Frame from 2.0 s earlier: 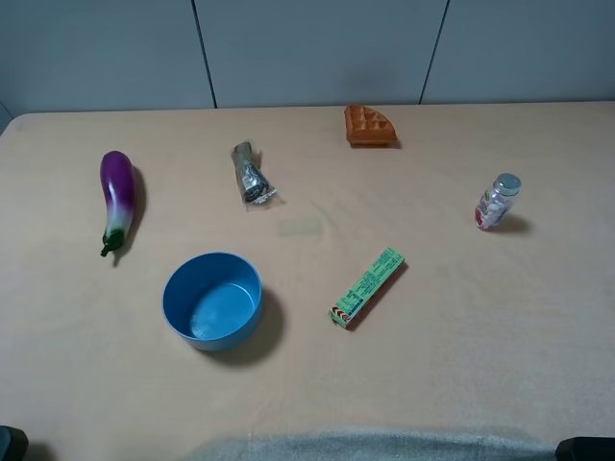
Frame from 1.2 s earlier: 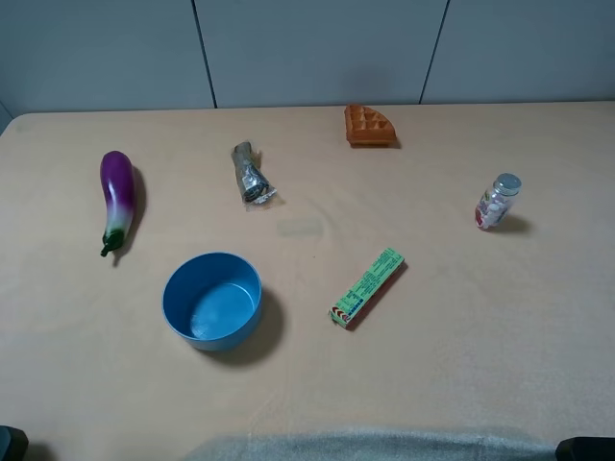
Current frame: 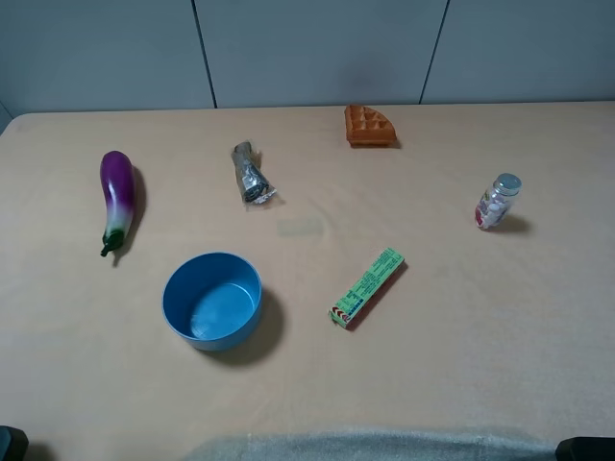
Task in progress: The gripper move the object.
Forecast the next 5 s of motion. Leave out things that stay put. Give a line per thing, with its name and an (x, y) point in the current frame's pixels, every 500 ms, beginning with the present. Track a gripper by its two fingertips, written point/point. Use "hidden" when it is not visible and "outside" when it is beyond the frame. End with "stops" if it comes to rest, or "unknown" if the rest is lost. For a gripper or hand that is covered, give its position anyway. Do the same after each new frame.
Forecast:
black robot gripper: outside outside (503, 184)/(577, 173) (390, 204)/(472, 195) (310, 228)/(408, 190) (240, 253)/(354, 180) (224, 273)/(322, 205) (223, 284)/(313, 219) (225, 296)/(310, 232) (236, 298)/(315, 239) (239, 303)/(313, 247)

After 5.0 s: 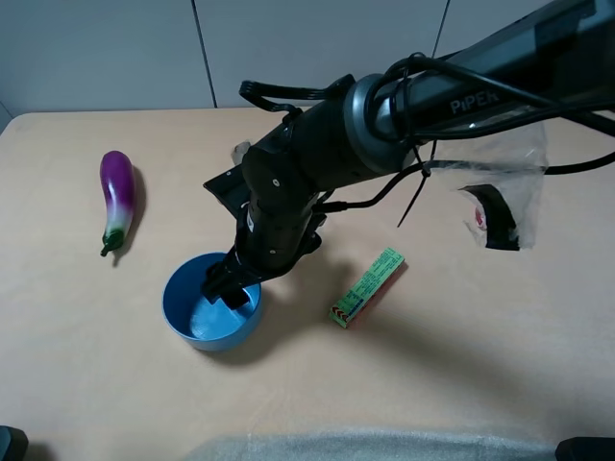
blue bowl: (212, 302) (216, 303) (223, 298) (223, 294) (225, 288) (209, 262) (192, 226) (236, 165) (314, 121) (376, 97) (430, 81)
black robot gripper: (239, 303)/(313, 247) (259, 290)/(287, 269) (263, 284)/(274, 276) (264, 280)/(271, 273) (265, 275)/(273, 268) (253, 250)/(261, 245) (242, 216)/(250, 210) (280, 165)/(288, 161) (349, 126)/(356, 123) (406, 105)/(413, 102) (457, 92)/(463, 90)

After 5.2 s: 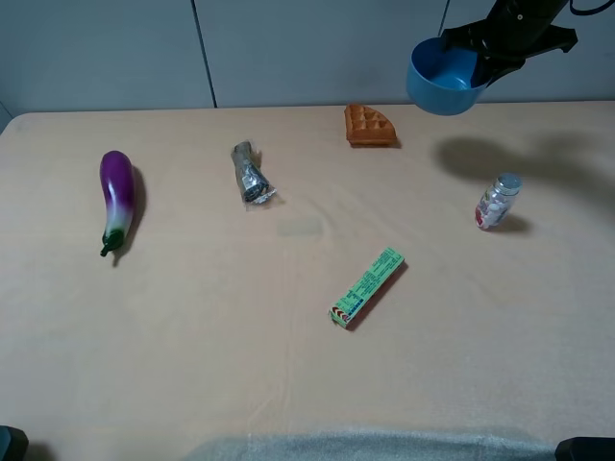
blue bowl: (448, 76) (452, 86) (448, 99) (445, 110) (444, 119) (444, 127) stops
black robot gripper: (473, 87)/(480, 86) (477, 98)/(483, 97) (472, 111)/(477, 110) (469, 121)/(474, 120) (461, 125)/(480, 125) (450, 123)/(494, 123) (463, 99)/(510, 99) (484, 73)/(539, 73) (505, 58)/(567, 60) (543, 50)/(606, 52) outside

